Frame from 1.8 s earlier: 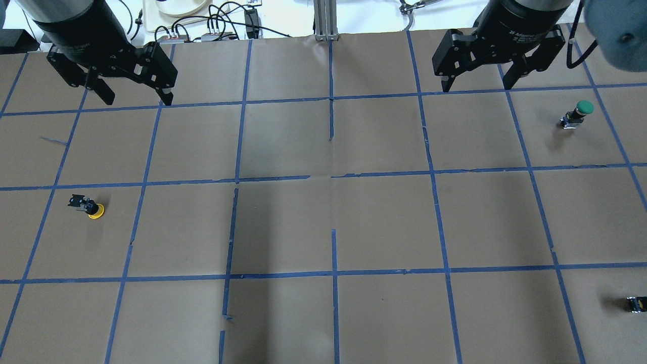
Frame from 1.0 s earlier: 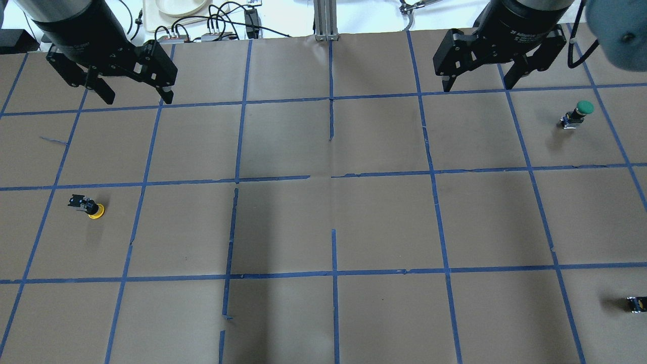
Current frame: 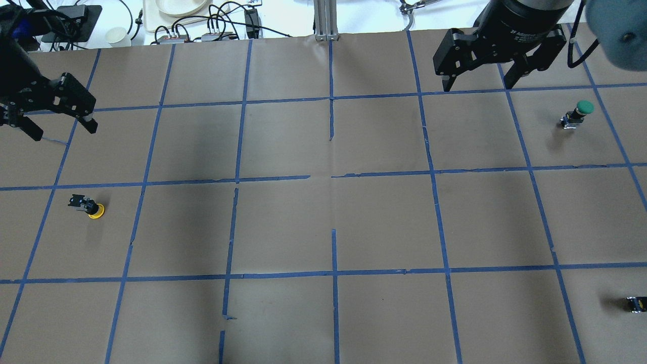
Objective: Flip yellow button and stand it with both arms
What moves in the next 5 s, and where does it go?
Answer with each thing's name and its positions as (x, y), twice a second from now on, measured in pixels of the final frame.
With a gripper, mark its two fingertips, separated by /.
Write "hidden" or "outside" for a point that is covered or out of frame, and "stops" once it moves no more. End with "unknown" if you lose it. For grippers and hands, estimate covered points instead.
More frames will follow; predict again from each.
robot's left gripper: (41, 137)/(92, 130) (27, 160)/(69, 158) (38, 184)/(74, 187) (50, 202)/(84, 206) (53, 200)/(86, 206) (55, 197)/(88, 202) (64, 194)/(97, 199) (68, 195)/(99, 199) (70, 197)/(96, 200) (73, 199)/(96, 202) (79, 201)/(93, 202)

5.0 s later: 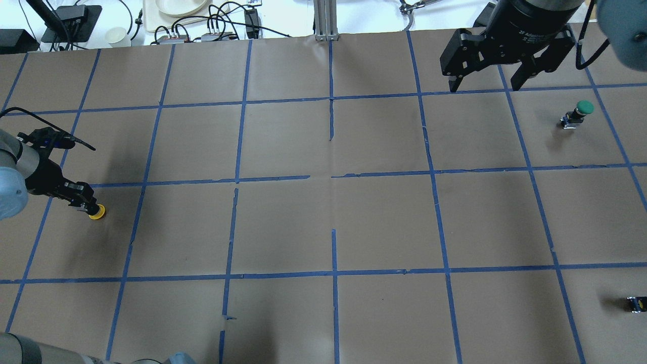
yellow push button: (88, 207) (117, 192) (185, 174) (256, 154) (309, 131) (361, 109) (371, 88) (371, 67) (369, 56) (369, 53) (369, 50)
robot's left gripper: (79, 200)/(93, 202) (102, 188)/(117, 190) (168, 160)/(182, 161) (252, 150)/(266, 147) (325, 138)/(338, 127) (356, 110)/(364, 92) (361, 92)/(367, 71) (362, 71)/(365, 48) (361, 62)/(363, 37) stops
robot's right gripper: (454, 88)/(511, 87) (455, 88)/(512, 87) (455, 88)/(512, 87) (466, 84)/(524, 85) (520, 65)/(571, 78) (543, 56)/(572, 94) (496, 39)/(507, 91) outside/(474, 52) (453, 27)/(449, 84) (414, 29)/(413, 85) (404, 13)/(403, 74)

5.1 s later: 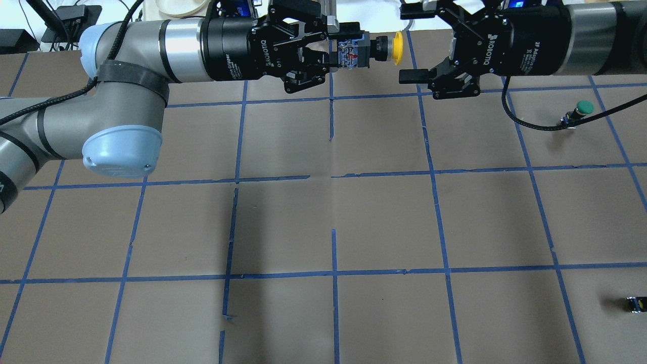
yellow push button: (369, 50) (369, 50) (369, 51) (369, 51) (369, 51) (370, 49) (376, 64) (392, 115) (429, 142) (468, 165) (519, 183)
robot's left gripper: (361, 56)/(362, 32) (361, 56)/(362, 32) (361, 57)/(362, 33) (361, 56)/(362, 31) (361, 57)/(362, 32) (360, 61)/(362, 33) (347, 66)/(347, 18) (266, 38)/outside (235, 63)/(236, 16) (207, 108)/(232, 75) (182, 133)/(222, 113)
robot's right gripper: (399, 14)/(398, 74) (380, 23)/(381, 77) (382, 21)/(383, 72) (381, 22)/(382, 71) (377, 31)/(378, 61) (377, 32)/(378, 60) (377, 34)/(378, 61) (385, 98)/(393, 118) (430, 133)/(446, 141) (462, 160)/(476, 157) (516, 183)/(523, 172)

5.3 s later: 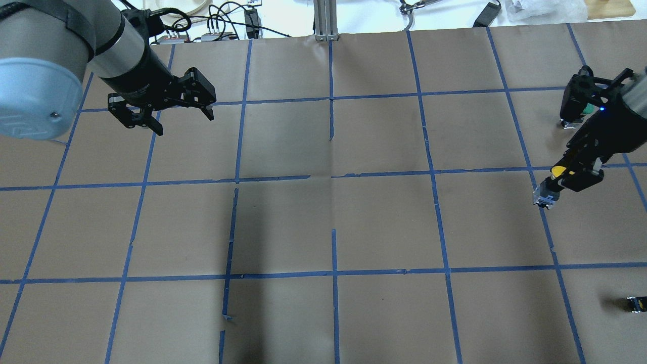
yellow push button: (549, 188) (575, 185) (596, 190) (613, 190) (627, 192) (628, 190) (626, 193) (623, 195) (621, 198) (618, 200) (614, 203)
robot's left gripper: (165, 130)/(210, 116) (141, 117)/(192, 107) (137, 111)/(189, 102) (123, 112)/(176, 102) stops
robot's right gripper: (549, 188)/(552, 174) (579, 188)/(575, 171) (599, 195)/(592, 177) (618, 195)/(609, 178) (633, 197)/(622, 181) (637, 196)/(623, 181) (636, 197)/(620, 184) (635, 198)/(617, 188) (631, 201)/(612, 194) (628, 203)/(610, 197) (627, 204)/(609, 199)

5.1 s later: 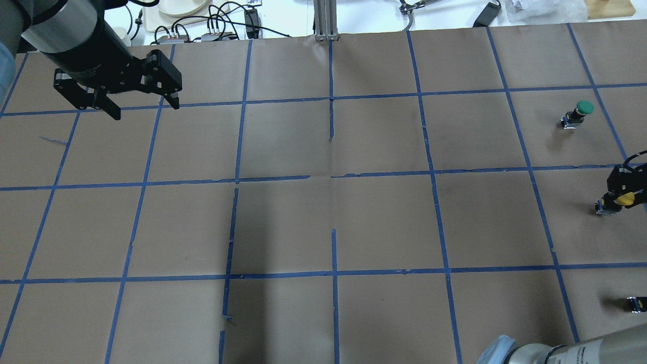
robot's right gripper: (626, 205)/(608, 200) (628, 207)/(601, 199) (646, 199)/(604, 187) outside/(625, 168) outside/(633, 142) (629, 141)/(601, 95) (562, 121)/(566, 79) (497, 111)/(532, 88) (438, 80)/(488, 72) (426, 79)/(479, 73) (428, 79)/(481, 75)

